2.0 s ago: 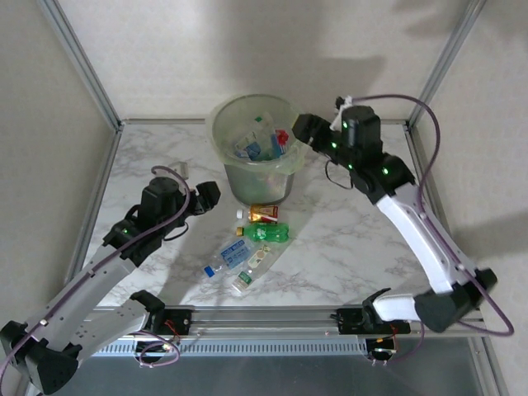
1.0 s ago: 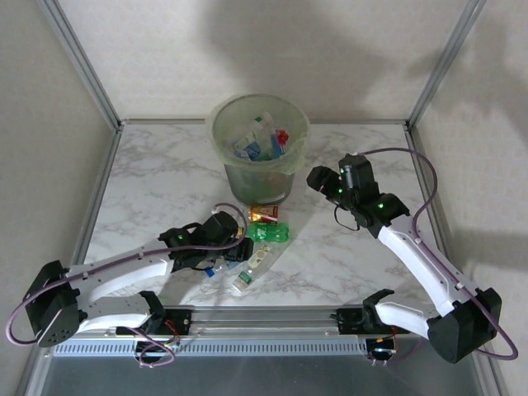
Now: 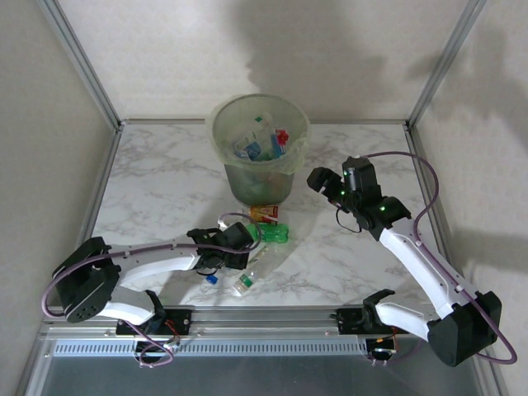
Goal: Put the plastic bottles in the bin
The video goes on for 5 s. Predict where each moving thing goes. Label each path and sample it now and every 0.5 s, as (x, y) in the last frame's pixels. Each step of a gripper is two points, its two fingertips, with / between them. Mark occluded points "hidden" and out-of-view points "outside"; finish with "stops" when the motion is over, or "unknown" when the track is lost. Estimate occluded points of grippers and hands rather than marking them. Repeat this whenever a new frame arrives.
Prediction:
clear bottle with blue cap and label: (229, 260) (229, 258) (227, 258) (225, 256) (218, 249) (206, 216) (199, 170) (200, 159) (198, 157) (201, 152) (227, 133)
robot's left gripper: (215, 250)/(241, 255) (215, 249)/(236, 253) (216, 243)/(234, 244) (213, 245)/(235, 245) (211, 240)/(228, 239) (195, 204)/(211, 197) (185, 160)/(193, 148) (188, 152)/(191, 138) (187, 151)/(188, 137) (186, 149)/(186, 135) (187, 153)/(187, 131)
robot's right gripper: (313, 178)/(332, 191) (314, 178)/(332, 191) (314, 177)/(332, 189) (314, 173)/(332, 185) (314, 173)/(332, 185) (277, 172)/(297, 175) (230, 184)/(251, 178) (213, 190)/(233, 182) (213, 185)/(223, 181) (210, 186)/(219, 183) (216, 180)/(223, 177)

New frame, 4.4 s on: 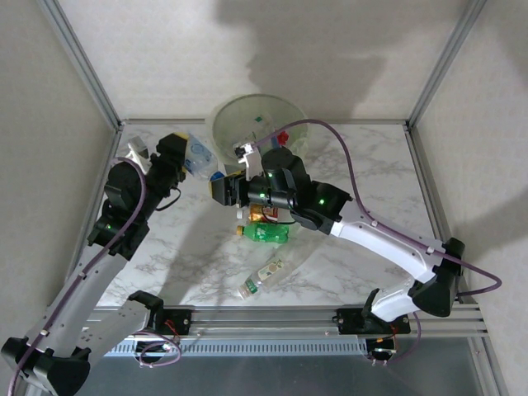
clear bottle with blue cap and label: (196, 156) (222, 137) (247, 117) (268, 111) (273, 136) (267, 144) stops
robot's left gripper: (186, 150)/(186, 136) (186, 150)/(185, 134) (178, 145)/(190, 124) (173, 167)/(191, 151) (174, 170)/(193, 155) (182, 180)/(200, 169) (204, 196)/(222, 192) (238, 229)/(260, 237) (254, 251)/(274, 270) (259, 255)/(279, 278) (263, 263)/(277, 280)
robot's right gripper: (210, 186)/(221, 182) (212, 184)/(219, 181) (259, 129)/(267, 128) (272, 137)/(280, 137) (281, 129)/(300, 131) (287, 121)/(300, 123) (269, 133)/(279, 133) (294, 145)/(307, 147) (331, 178)/(350, 190) (329, 178)/(348, 192) (331, 174)/(349, 187)

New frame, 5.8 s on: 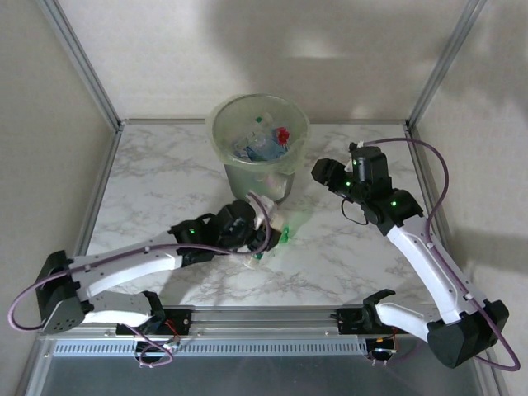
clear bottle with white and green label: (266, 237) (247, 148) (245, 103) (243, 127) (243, 143) stops
green bottle with yellow cap: (264, 233) (264, 233) (264, 233) (264, 233) (264, 233) (264, 233) (264, 233) (260, 233) (255, 234) (251, 235) (247, 238)
robot's left gripper: (265, 221)/(278, 231) (237, 131)/(256, 132) (230, 90)/(249, 83) (223, 106)/(245, 100) (225, 109)/(247, 104) (215, 115)/(232, 111) (170, 169)/(186, 161) (195, 211)/(207, 200) (201, 220)/(212, 207) stops
robot's right gripper: (316, 168)/(330, 176) (315, 163)/(329, 170) (317, 165)/(330, 172) (317, 166)/(330, 173) (317, 166)/(330, 173) (309, 171)/(322, 177) (267, 213)/(288, 214) (262, 228)/(286, 224) (261, 233)/(284, 226) (250, 253)/(271, 241) (248, 254)/(265, 244)

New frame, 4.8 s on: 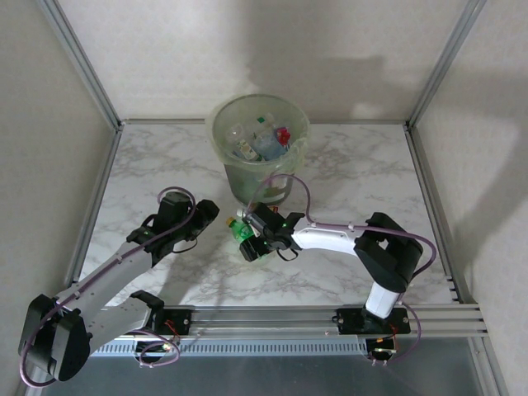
green bottle with yellow cap: (248, 238) (245, 239) (247, 212) (255, 153) (276, 103) (284, 105) (276, 129) stops
robot's left gripper: (203, 221)/(215, 209) (203, 221)/(215, 208) (202, 221)/(214, 207) (193, 205)/(206, 191) (196, 212)/(208, 198) (198, 218)/(210, 204) (207, 217)/(218, 201) (217, 224)/(224, 208) (231, 225)/(237, 209) (238, 219)/(242, 205) (240, 220)/(244, 207)
robot's right gripper: (247, 252)/(265, 241) (248, 254)/(262, 245) (246, 252)/(260, 243) (240, 210)/(257, 202) (272, 120)/(292, 121) (281, 128)/(300, 128) (281, 124)/(306, 125) (304, 156)/(322, 158) (303, 192)/(318, 195) (302, 194)/(317, 197) (303, 196)/(318, 199)

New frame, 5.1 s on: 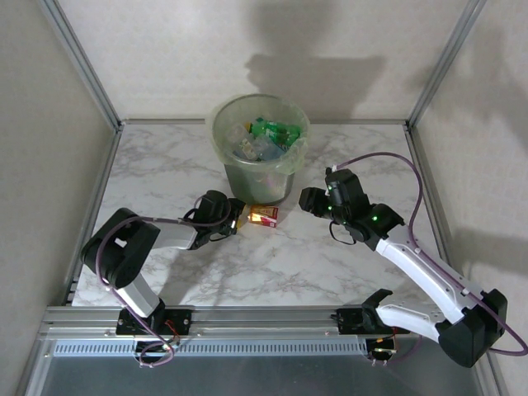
small bottle with red and gold label: (258, 215) (258, 215) (258, 219) (262, 210) (271, 162) (266, 102) (263, 105) (256, 111) stops
robot's left gripper: (240, 219)/(244, 207) (242, 216)/(245, 207) (241, 216)/(244, 209) (245, 217)/(250, 212) (239, 115)/(243, 108) (246, 99)/(249, 92) (239, 101)/(247, 82) (214, 89)/(222, 72) (146, 145)/(173, 127) (128, 204)/(155, 188) (139, 197)/(166, 186)
robot's right gripper: (304, 196)/(318, 200) (305, 196)/(319, 199) (307, 195)/(321, 199) (323, 175)/(336, 179) (329, 163)/(343, 168) (327, 166)/(340, 171) (327, 167)/(340, 172) (325, 168)/(338, 173) (334, 180)/(362, 191) (373, 201)/(400, 217) (374, 195)/(401, 208)

